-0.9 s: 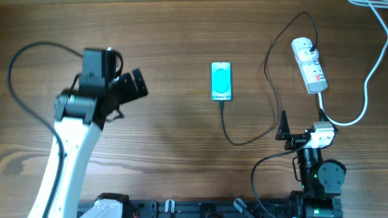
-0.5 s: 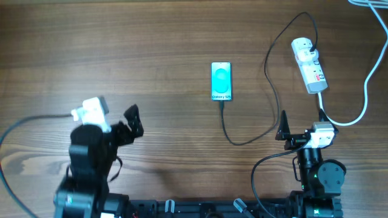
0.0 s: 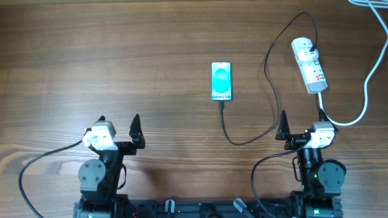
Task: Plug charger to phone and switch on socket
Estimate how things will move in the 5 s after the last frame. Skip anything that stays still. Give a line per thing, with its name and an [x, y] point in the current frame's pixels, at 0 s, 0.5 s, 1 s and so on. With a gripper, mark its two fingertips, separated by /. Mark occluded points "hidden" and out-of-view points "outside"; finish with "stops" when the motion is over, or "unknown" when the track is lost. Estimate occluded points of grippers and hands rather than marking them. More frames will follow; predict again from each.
robot's left gripper: [104, 116]/[136, 115] [97, 116]/[129, 114] stops

